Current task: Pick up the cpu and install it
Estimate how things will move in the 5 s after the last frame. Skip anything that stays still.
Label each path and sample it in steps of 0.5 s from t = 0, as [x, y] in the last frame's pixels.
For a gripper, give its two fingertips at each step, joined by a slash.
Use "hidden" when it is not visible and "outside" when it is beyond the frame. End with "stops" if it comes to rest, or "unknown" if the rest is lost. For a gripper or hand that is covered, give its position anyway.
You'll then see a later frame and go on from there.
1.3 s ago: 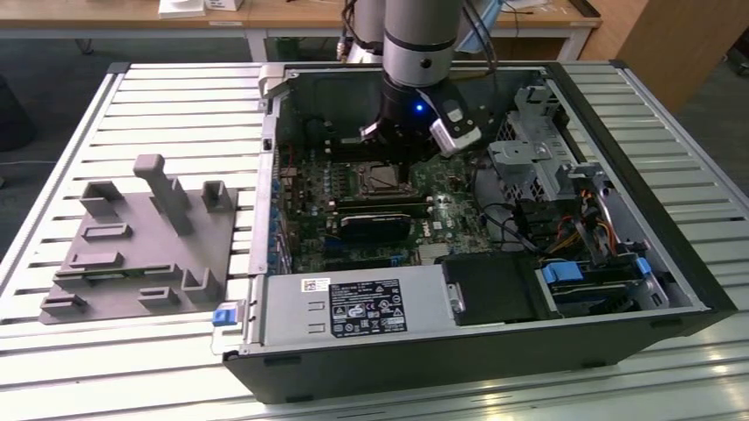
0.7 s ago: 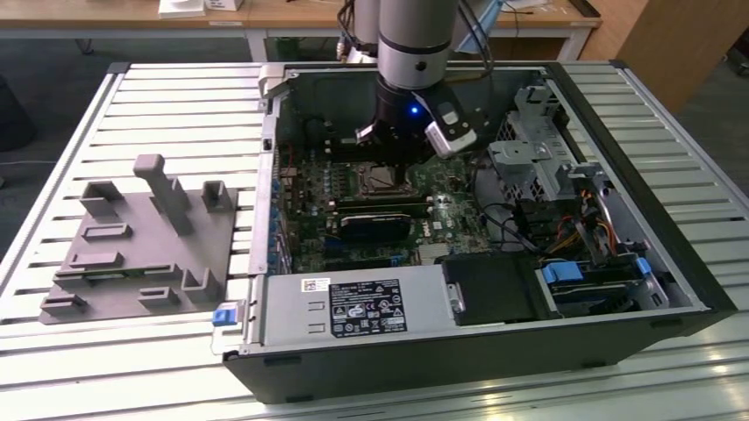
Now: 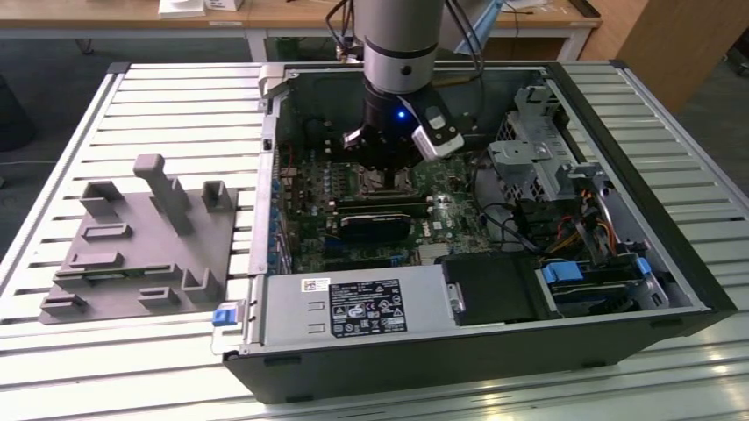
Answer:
gripper: [390, 189]/[390, 189] [381, 190]/[380, 190] [379, 194]/[378, 194] [377, 195]/[377, 195] [374, 196]/[374, 196] [371, 198]/[370, 198] [370, 198]/[369, 198] [368, 199]/[368, 199] stops

